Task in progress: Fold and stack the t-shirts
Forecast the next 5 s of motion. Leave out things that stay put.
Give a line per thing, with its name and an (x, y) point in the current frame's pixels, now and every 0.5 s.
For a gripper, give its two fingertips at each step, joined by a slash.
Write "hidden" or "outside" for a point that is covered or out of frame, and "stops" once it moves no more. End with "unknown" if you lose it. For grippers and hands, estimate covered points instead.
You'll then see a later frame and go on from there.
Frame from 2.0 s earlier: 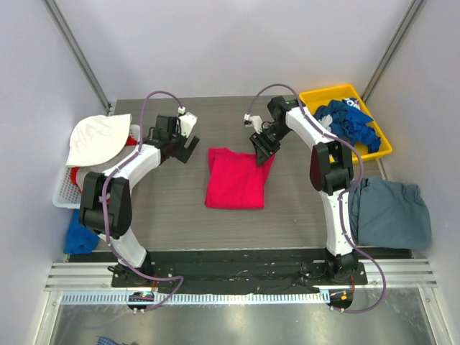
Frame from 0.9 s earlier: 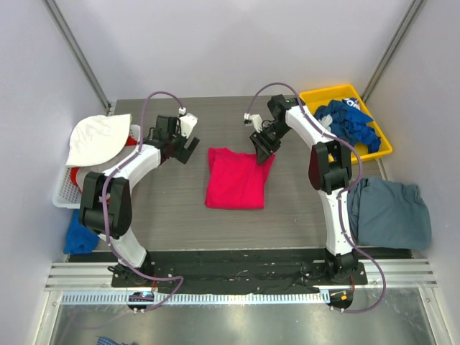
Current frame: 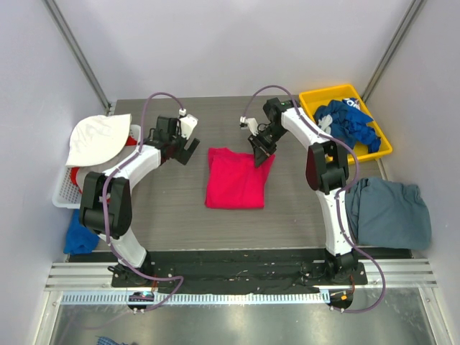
folded red t-shirt: (238, 179) (238, 178) (241, 176) (241, 176) (241, 176) (241, 176) (241, 176) (241, 174) (242, 170) (242, 166) (244, 164)
robot's left gripper: (167, 143)/(187, 156) (167, 144)/(187, 157) (181, 151)/(199, 164) (209, 150)/(220, 161) (213, 149)/(223, 160) (220, 155)/(228, 162) (223, 159)/(224, 159) (224, 154)/(224, 154) (225, 146)/(225, 146) (227, 137)/(227, 138) (228, 132)/(228, 132)
robot's right gripper: (255, 166)/(255, 166) (257, 165)/(257, 165) (260, 159)/(260, 159) (260, 161)/(260, 161) (262, 163)/(262, 163) (262, 163)/(262, 163) (263, 164)/(263, 164) (264, 162)/(264, 162) (265, 158)/(265, 158) (267, 155)/(267, 155) (269, 150)/(269, 150)

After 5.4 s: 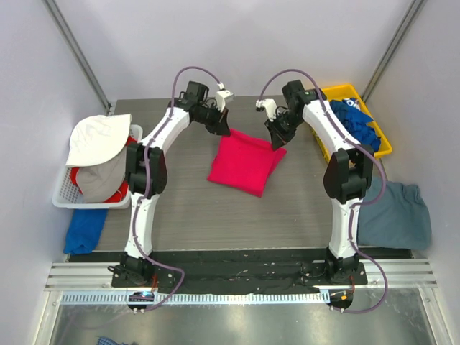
robot's left gripper: (230, 134)/(230, 134) (234, 138)/(235, 138) (236, 139)/(236, 140) (225, 133)/(238, 144) (215, 119)/(231, 132) (232, 137)/(244, 155) (230, 144)/(241, 162) (230, 146)/(241, 163) (230, 147)/(240, 165) (230, 151)/(240, 168) (231, 155)/(241, 172)
robot's right gripper: (274, 148)/(274, 148) (275, 153)/(275, 153) (276, 156)/(276, 156) (278, 156)/(282, 152) (281, 147)/(287, 141) (277, 169)/(285, 166) (271, 171)/(279, 171) (270, 168)/(277, 169) (267, 165)/(274, 167) (263, 167)/(269, 169) (257, 172)/(262, 173)

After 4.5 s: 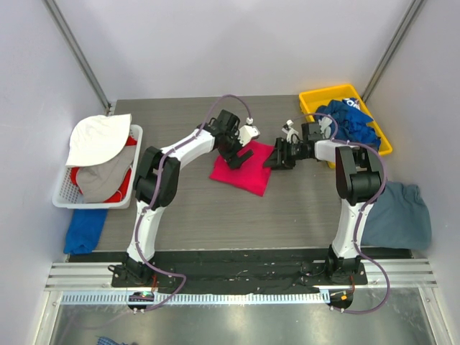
folded red t-shirt: (245, 165) (241, 170) (240, 172) (266, 175) (299, 182) (333, 190) (361, 199) (375, 208) (381, 207) (387, 206) (388, 207)
robot's left gripper: (230, 151)/(240, 168) (231, 155)/(241, 172) (229, 157)/(239, 174) (226, 149)/(237, 168) (223, 147)/(234, 167) (221, 149)/(232, 168) (220, 153)/(230, 173) stops
robot's right gripper: (263, 167)/(269, 169) (257, 172)/(262, 173) (262, 175)/(262, 175) (286, 176)/(286, 176) (317, 178)/(317, 178) (348, 184)/(348, 184) (388, 199)/(388, 199) (411, 215)/(411, 215) (422, 210)/(422, 210) (419, 207)/(421, 207) (413, 189)/(429, 187)

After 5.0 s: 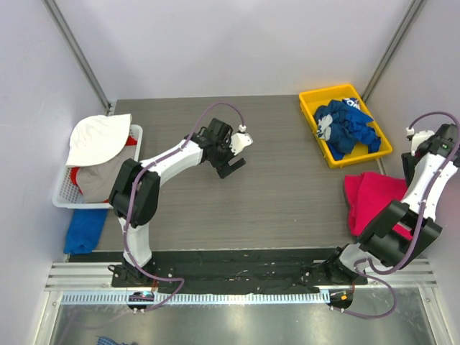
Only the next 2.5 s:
robot's left gripper: (219, 155)/(230, 174) (193, 133)/(214, 147) (172, 123)/(197, 131) (172, 125)/(197, 133) stops
robot's right gripper: (412, 187)/(428, 185) (362, 146)/(389, 144) (309, 130)/(334, 125) (301, 125)/(326, 121) (301, 123)/(326, 119) (295, 123)/(320, 118)

